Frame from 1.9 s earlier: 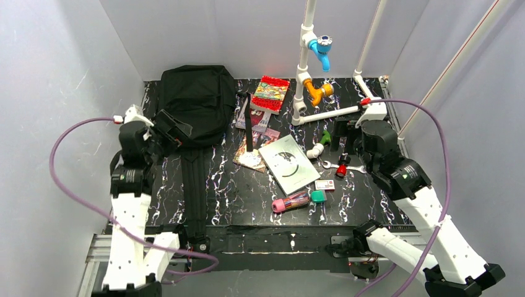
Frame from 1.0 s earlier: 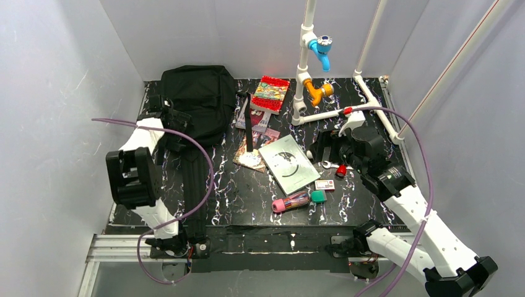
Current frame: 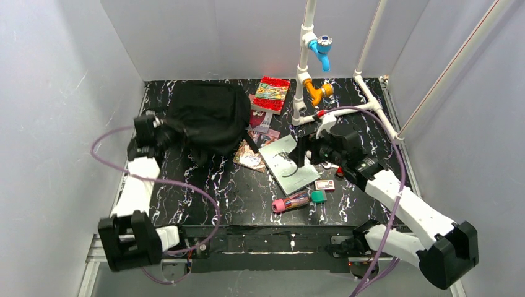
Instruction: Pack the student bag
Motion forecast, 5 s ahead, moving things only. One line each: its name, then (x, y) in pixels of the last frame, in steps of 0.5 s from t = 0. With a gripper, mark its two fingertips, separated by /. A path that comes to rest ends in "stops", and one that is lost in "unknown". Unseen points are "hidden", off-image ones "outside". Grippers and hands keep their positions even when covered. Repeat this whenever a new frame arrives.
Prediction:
black backpack: (209, 118) (200, 145) (198, 151) (199, 152) (203, 150) (207, 145) (211, 137) (214, 131) (217, 128) stops
left gripper: (185, 130)/(182, 136) (190, 164)/(180, 174) (184, 163)/(172, 179) (187, 170)/(173, 186) (192, 182)/(188, 191) (198, 177)/(195, 184) (189, 164)/(184, 174) (186, 154)/(179, 165) (199, 152)/(193, 161) (212, 150)/(205, 158) (215, 143)/(212, 158)
right gripper: (295, 146)/(295, 167) (257, 156)/(259, 176) (235, 163)/(239, 181) (238, 172)/(242, 190) (240, 157)/(241, 180) (237, 159)/(236, 175) (241, 140)/(243, 151) (246, 128)/(249, 135) (250, 132)/(255, 139) (254, 137)/(260, 144) (255, 138)/(261, 144)

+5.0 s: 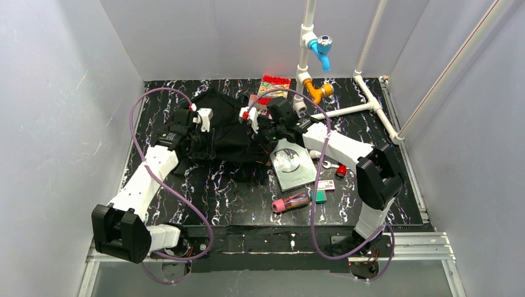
black backpack: (220, 127) (220, 127) (220, 127) (220, 128) (220, 128) (220, 129) (220, 130) (220, 130) (220, 130) (220, 130) (213, 138)
left gripper: (215, 143)/(212, 158) (214, 140)/(211, 158) (217, 141)/(213, 157) (219, 136)/(217, 151) (219, 131)/(220, 147) (218, 138)/(218, 152) (215, 149)/(211, 160) (212, 153)/(208, 161) (212, 154)/(208, 161) (214, 155)/(210, 162) (219, 155)/(213, 162)
right gripper: (255, 138)/(261, 144) (255, 138)/(261, 144) (255, 138)/(261, 144) (255, 138)/(260, 144) (254, 138)/(260, 144) (255, 139)/(260, 145) (256, 139)/(261, 145) (257, 137)/(262, 144) (257, 137)/(262, 144) (257, 136)/(262, 143) (249, 152)/(254, 158)

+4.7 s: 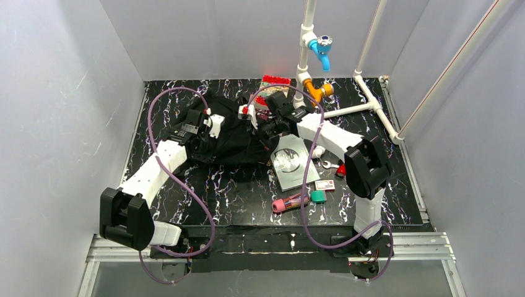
black backpack: (220, 130) (209, 142) (212, 144) (213, 144) (213, 145) (213, 145) (207, 143) (200, 141) (201, 142) (205, 145) (206, 146)
left gripper: (216, 155)/(212, 162) (220, 155)/(213, 162) (224, 159)/(215, 171) (216, 161)/(207, 175) (217, 165)/(207, 178) (209, 165)/(202, 175) (203, 162)/(195, 172) (202, 160)/(191, 170) (200, 163)/(191, 173) (200, 169)/(194, 177) (201, 172)/(195, 179)
right gripper: (257, 135)/(262, 142) (244, 161)/(249, 167) (249, 170)/(257, 180) (234, 177)/(239, 186) (229, 178)/(233, 187) (231, 177)/(235, 186) (228, 170)/(232, 184) (222, 162)/(227, 182) (221, 174)/(226, 192) (226, 194)/(230, 207) (230, 196)/(234, 206)

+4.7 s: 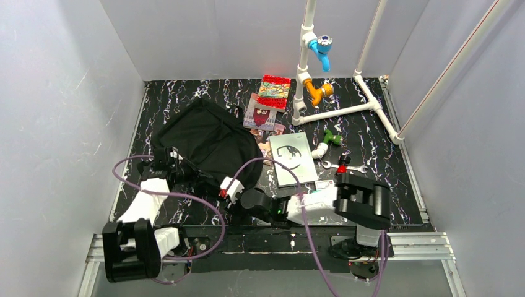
left gripper: (199, 171)/(194, 179) (202, 172)/(196, 179) (204, 172)/(197, 180) (207, 172)/(199, 180) (213, 168)/(198, 183) (212, 171)/(200, 183) (210, 175)/(202, 182) (210, 179)/(202, 186) (210, 182)/(203, 189) (208, 182)/(201, 189) (203, 181)/(196, 188)
right gripper: (227, 202)/(231, 213) (232, 193)/(235, 203) (236, 183)/(239, 193) (240, 174)/(243, 183) (243, 166)/(246, 176) (247, 163)/(249, 172) (247, 162)/(249, 173) (235, 169)/(238, 181) (224, 177)/(228, 190) (230, 178)/(234, 190) (240, 174)/(244, 183)

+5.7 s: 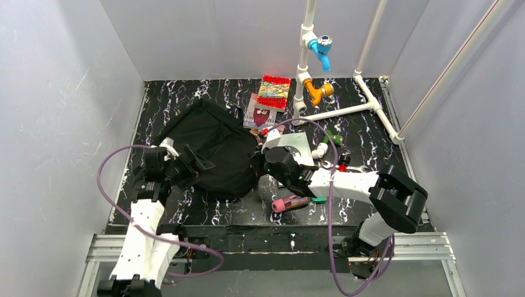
black backpack: (205, 148) (204, 152) (204, 152) (200, 155) (196, 158) (193, 160) stops
pale green book: (293, 160) (293, 160) (293, 160) (293, 163) (293, 166) stops
white pipe frame with taps: (332, 86) (332, 86) (332, 86) (336, 89) (340, 91) stops
teal sharpener: (318, 196) (318, 196) (318, 196) (320, 201) (322, 206) (323, 210) stops
small white and red box: hidden hidden (325, 185) (325, 187) (325, 189) (326, 191) (326, 191) (326, 191) (327, 193) stops
left gripper: (212, 166)/(195, 182) (240, 164)/(235, 183) (231, 174)/(223, 184) (237, 169)/(231, 180) (245, 163)/(242, 175) (255, 156)/(255, 170) (272, 150)/(275, 168) (268, 156)/(270, 174) (271, 157)/(274, 174) stops
right gripper: (254, 160)/(257, 168) (253, 158)/(256, 167) (259, 147)/(262, 156) (269, 146)/(271, 159) (279, 146)/(280, 165) (285, 146)/(286, 169) (278, 146)/(282, 168) (276, 155)/(281, 177) (285, 163)/(292, 179) (294, 171)/(302, 182) (299, 175)/(309, 185)

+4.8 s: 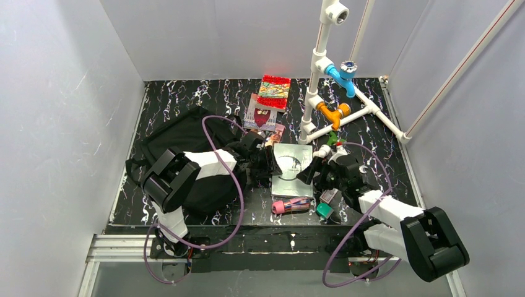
pale green book: (292, 170) (289, 169) (287, 169) (287, 172) (290, 165) (293, 171) (280, 175) (270, 169) (262, 161) (248, 157) (239, 157)
pink-capped pencil tube: (291, 205) (291, 208) (291, 208) (291, 213) (291, 208) (292, 209) (293, 225) stops
left gripper: (275, 158)/(280, 174) (269, 159)/(274, 171) (266, 158)/(272, 170) (265, 158)/(271, 168) (269, 163)/(277, 172) (274, 170)/(283, 184) (253, 159)/(242, 173) (248, 157)/(235, 169) (248, 157)/(238, 167) (237, 157)/(230, 167) (231, 158)/(224, 169)
right gripper: (299, 176)/(308, 184) (298, 175)/(310, 186) (296, 176)/(308, 188) (292, 186)/(303, 198) (300, 165)/(312, 182) (303, 172)/(314, 187) (292, 171)/(306, 183) (286, 164)/(299, 178) (281, 154)/(294, 173) (272, 157)/(281, 177) (266, 159)/(272, 174)

